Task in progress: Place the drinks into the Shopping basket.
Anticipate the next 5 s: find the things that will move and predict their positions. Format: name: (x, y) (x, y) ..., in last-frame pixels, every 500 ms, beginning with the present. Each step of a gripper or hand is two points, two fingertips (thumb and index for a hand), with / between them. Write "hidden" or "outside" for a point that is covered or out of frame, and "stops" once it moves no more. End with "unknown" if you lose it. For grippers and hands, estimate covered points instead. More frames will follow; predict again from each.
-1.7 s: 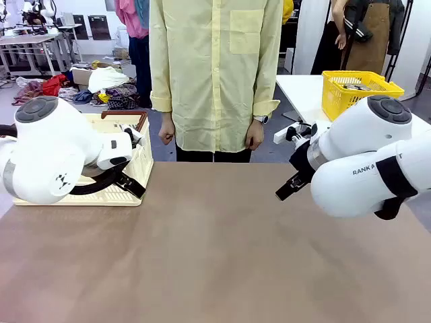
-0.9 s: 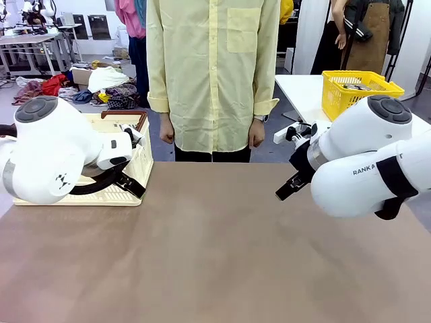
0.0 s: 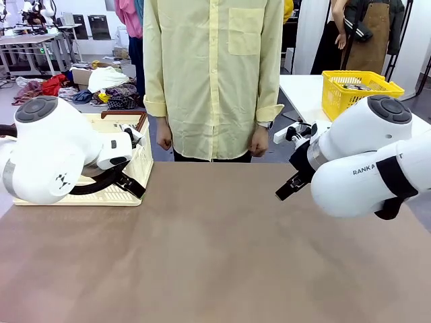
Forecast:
green soda can: (348, 98) (348, 98) (348, 98) (348, 98) (348, 98) (348, 98) (348, 81) (352, 91) (356, 125) (358, 157) (360, 189)
hand on the left: (170, 146)/(166, 149) (171, 149)/(168, 153) (173, 152)/(170, 156) (181, 155)/(177, 158) (202, 158)/(198, 161) (225, 157)/(221, 161) (218, 157)/(214, 161) (201, 155)/(196, 159) (190, 151)/(185, 155) (187, 148)/(182, 151) (183, 144)/(179, 147)
hand on the right: (251, 152)/(255, 156) (251, 154)/(255, 158) (251, 156)/(255, 159) (256, 149)/(261, 152) (291, 114)/(298, 116) (344, 74)/(354, 74) (345, 71)/(354, 68) (345, 85)/(360, 83) (345, 115)/(362, 115) (345, 138)/(360, 139) (345, 161)/(358, 164)
robot's left gripper: (142, 199)/(121, 185) (158, 199)/(136, 201) (46, 111)/(46, 138) outside outside stops
robot's right gripper: (300, 183)/(279, 198) (296, 195)/(271, 193) (390, 115)/(383, 83) outside outside outside stops

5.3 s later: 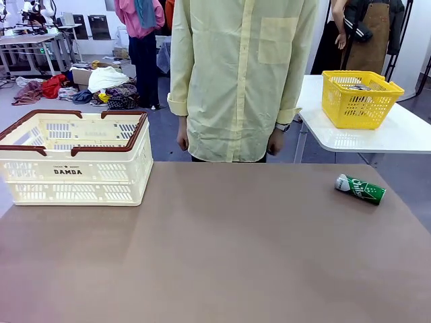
blue drink can: (356, 99) (356, 99) (356, 99) (356, 99) (356, 99) (356, 91) (359, 71) (351, 66) (302, 119) (292, 180) (310, 216)
hand on the left: (187, 147)/(184, 150) (190, 150)/(186, 153) (189, 154)/(185, 157) (191, 156)/(187, 160) (197, 157)/(193, 161) (199, 156)/(195, 160) (196, 155)/(192, 159) (192, 155)/(187, 159) (183, 154)/(179, 157) (176, 151)/(173, 154) (174, 147)/(171, 150)
hand on the right: (269, 151)/(272, 155) (275, 154)/(279, 158) (265, 149)/(269, 153) (267, 140)/(271, 142) (300, 105)/(306, 104) (335, 71)/(345, 67) (352, 61)/(363, 55) (345, 54)/(359, 51) (298, 100)/(316, 106) (286, 162)/(304, 169) (300, 198)/(323, 207)
robot's right gripper: outside outside (404, 179)/(374, 165) (397, 179)/(366, 167) (388, 174)/(360, 170) (377, 166)/(368, 175) (373, 168)/(369, 179) (364, 178)/(362, 191) (358, 185)/(356, 196) stops

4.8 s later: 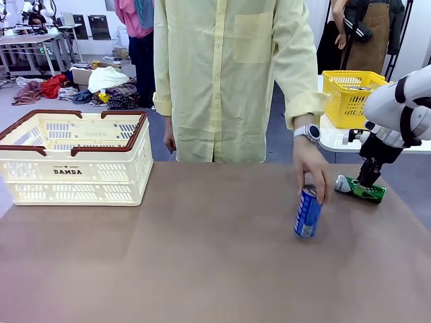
green soda can: (360, 189) (359, 189) (386, 168) (400, 158) (393, 159) (347, 153) (252, 148) (226, 169) (200, 191) (190, 203) (188, 206)
blue drink can: (308, 211) (311, 224) stops
hand on the left: (174, 149)/(171, 152) (172, 144)/(170, 147) (175, 148)/(171, 151) (180, 150)/(176, 154) (187, 149)/(183, 152) (188, 147)/(185, 150) (189, 147)/(185, 151) (184, 148)/(180, 152) (178, 150)/(175, 153) stops
hand on the right: (301, 193)/(321, 202) (298, 205)/(327, 215) (274, 166)/(287, 172) (258, 145)/(261, 149) (258, 151)/(262, 154) (264, 152)/(268, 156) (265, 151)/(269, 154) outside outside outside outside
robot's right gripper: (357, 187)/(356, 194) (357, 187)/(356, 194) (377, 167)/(374, 171) (406, 155)/(400, 154) (397, 162)/(391, 161) (358, 149)/(349, 148) (256, 150)/(241, 148) (202, 192)/(186, 193) (194, 199)/(179, 199) (195, 204)/(180, 204) (194, 204)/(178, 204)

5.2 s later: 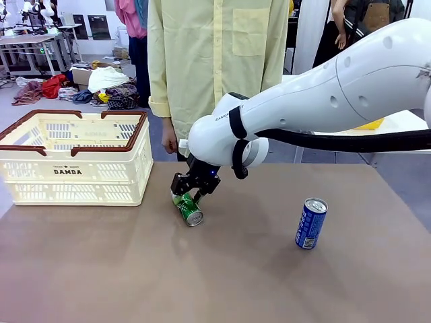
robot's left gripper: outside outside outside outside outside outside (7, 98)/outside (179, 172)/(143, 182) (212, 187)/(177, 187) (215, 192)/(179, 193) (203, 189)/(172, 189)
robot's right gripper: (194, 203)/(175, 203) (199, 190)/(174, 187) (276, 155)/(248, 148) (401, 173)/(390, 145) outside outside outside stops

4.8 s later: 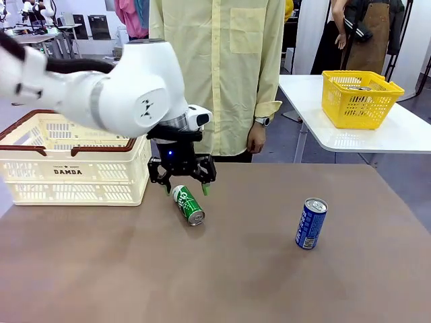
green soda can: (189, 205) (189, 205) (189, 205) (189, 205) (189, 205) (189, 205) (189, 205) (189, 205) (190, 205) (188, 199) (181, 167)
robot's left gripper: (206, 194)/(172, 193) (205, 183)/(174, 187) (207, 184)/(177, 188) (201, 191)/(171, 198) (203, 190)/(178, 204) (206, 192)/(179, 205) (201, 201)/(175, 212) (199, 204)/(176, 215) (196, 206)/(181, 213) (197, 206)/(181, 212) (193, 173)/(173, 176)

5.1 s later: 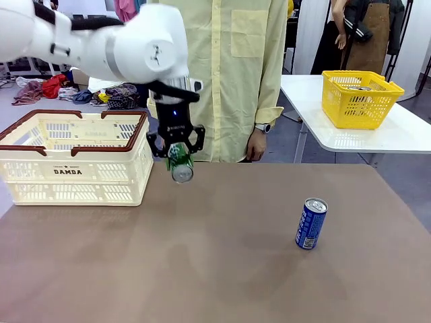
green soda can: (180, 161) (180, 159) (167, 131) (129, 92) (91, 99) (88, 118) (91, 129) (94, 139) (95, 154) (99, 157) (108, 172)
robot's left gripper: (191, 166)/(171, 169) (193, 164)/(172, 167) (193, 154)/(173, 156) (140, 89)/(124, 92) (103, 98)/(87, 103) (100, 127)/(84, 134) (103, 129)/(86, 135) (107, 141)/(91, 144) (106, 157)/(90, 158) (110, 160)/(94, 161) (114, 156)/(89, 157)

